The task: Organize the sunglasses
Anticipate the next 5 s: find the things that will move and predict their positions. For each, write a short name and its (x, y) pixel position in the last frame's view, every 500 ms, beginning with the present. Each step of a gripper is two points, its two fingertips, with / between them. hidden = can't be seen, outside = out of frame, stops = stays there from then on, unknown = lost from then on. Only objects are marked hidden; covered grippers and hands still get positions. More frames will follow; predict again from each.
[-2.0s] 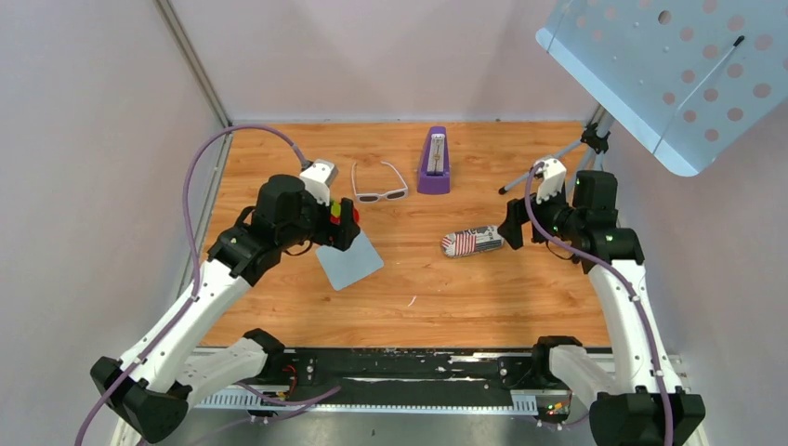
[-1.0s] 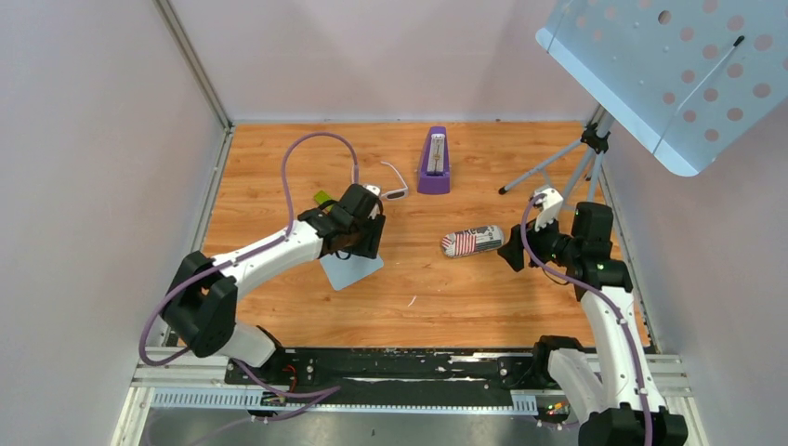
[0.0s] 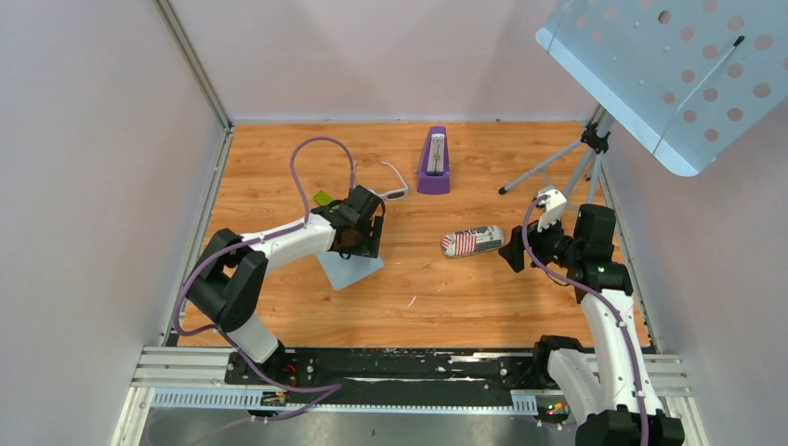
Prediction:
light blue cleaning cloth: (350, 259) (350, 259) (350, 259) (350, 259) (351, 259) (351, 259) (351, 259) (351, 259) (357, 262) (384, 278) (398, 296)
robot's left gripper: (346, 248)/(372, 252) (346, 253)/(372, 256) (348, 255)/(374, 258) (352, 256)/(378, 260) (349, 258)/(376, 263) (361, 244)/(377, 247) (375, 259)/(388, 263) (378, 262)/(387, 265) (387, 264)/(387, 264) (411, 293)/(411, 293) (418, 307)/(427, 316)

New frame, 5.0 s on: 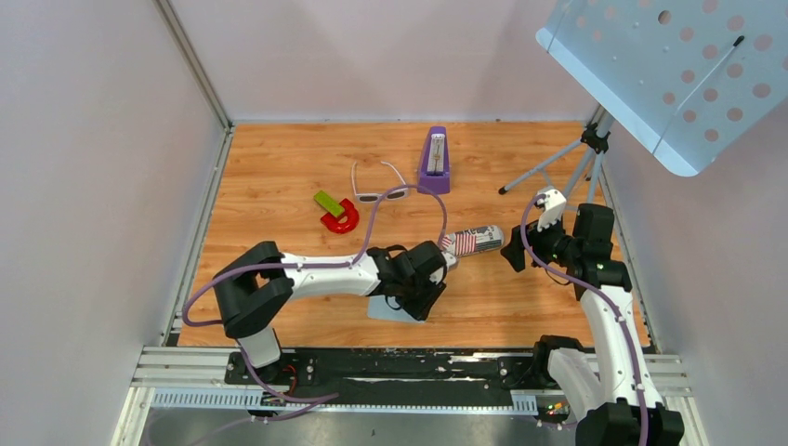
robot's left gripper: (418, 309)/(426, 317) (368, 230)/(384, 237) (363, 259)/(373, 262) (371, 262)/(380, 265) (375, 265)/(381, 267) stops
robot's right gripper: (502, 250)/(528, 237) (474, 250)/(488, 229) (443, 268)/(448, 254) (442, 268)/(447, 255) (441, 271)/(447, 258) (441, 271)/(447, 257) (441, 270)/(446, 257) (433, 276)/(435, 260) (425, 275)/(425, 262) (424, 278)/(423, 265) (423, 275)/(423, 274)

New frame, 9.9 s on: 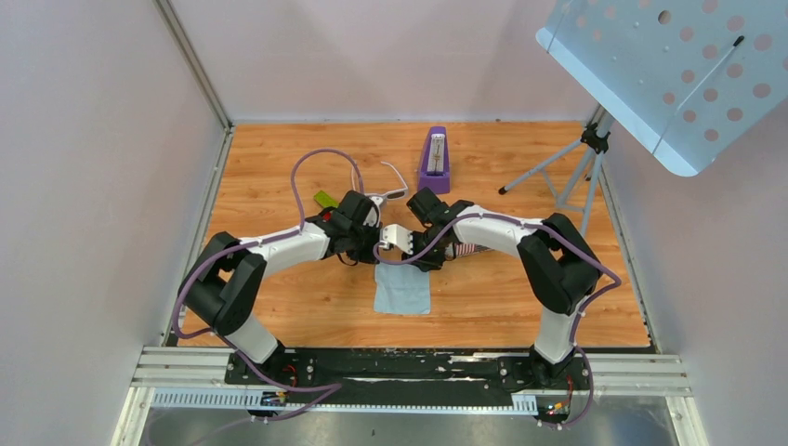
robot's left gripper: (380, 261)/(380, 261) (380, 261)/(380, 261) (385, 261)/(385, 261) (387, 264)/(387, 264) (386, 263)/(386, 263) (386, 265)/(386, 265) (386, 264)/(386, 264) (386, 263)/(386, 263) (385, 262)/(385, 262) (381, 266)/(381, 266) (379, 280)/(379, 280)
robot's right gripper: (423, 271)/(422, 264) (423, 268)/(423, 268) (427, 269)/(427, 268) (424, 263)/(427, 256) (422, 263)/(424, 259) (422, 263)/(424, 260) (421, 263)/(421, 262) (426, 261)/(426, 261) (425, 265)/(425, 265) (423, 276)/(423, 276) (427, 285)/(427, 285)

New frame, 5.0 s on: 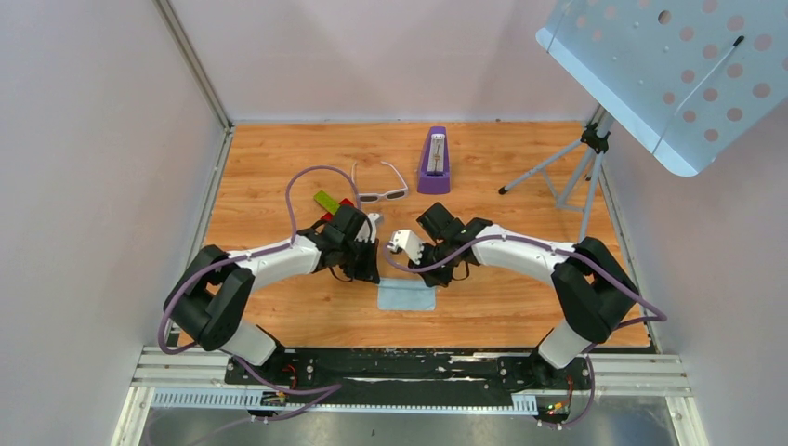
robot's right gripper: (427, 285)/(427, 285) (427, 292)/(427, 292) (428, 297)/(428, 297) (427, 301)/(427, 301) (428, 303)/(428, 303) (427, 305)/(427, 305) (428, 307)/(428, 307) (428, 309)/(428, 304) (429, 297)/(429, 292) stops

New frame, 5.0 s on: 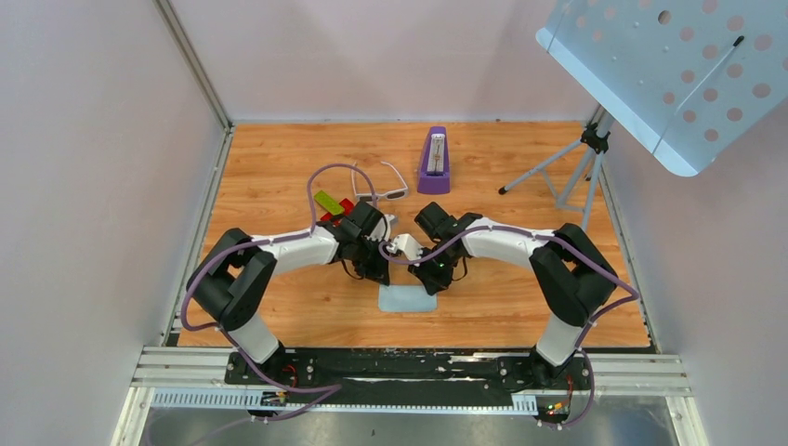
flag-patterned glasses case: hidden hidden hidden (473, 241) (473, 241) (473, 242) (474, 243) (471, 241) (453, 235) (435, 231) (435, 234)
robot's left gripper: (388, 283)/(389, 283) (389, 272)/(392, 272) (379, 250)/(397, 254) (374, 254)/(393, 259) (372, 258)/(391, 263) (372, 260)/(391, 266) (372, 261)/(391, 266) (373, 261)/(391, 266) (382, 234)/(406, 244) (395, 219)/(414, 228) (415, 224)/(428, 232)
robot's right gripper: (429, 293)/(429, 292) (432, 285)/(433, 283) (469, 251)/(469, 227) (477, 251)/(468, 226) (476, 253)/(469, 233) (476, 254)/(470, 232) (476, 256)/(471, 234) (476, 257)/(473, 238) (446, 239)/(451, 224) (431, 234)/(434, 229) (432, 235)/(433, 231)

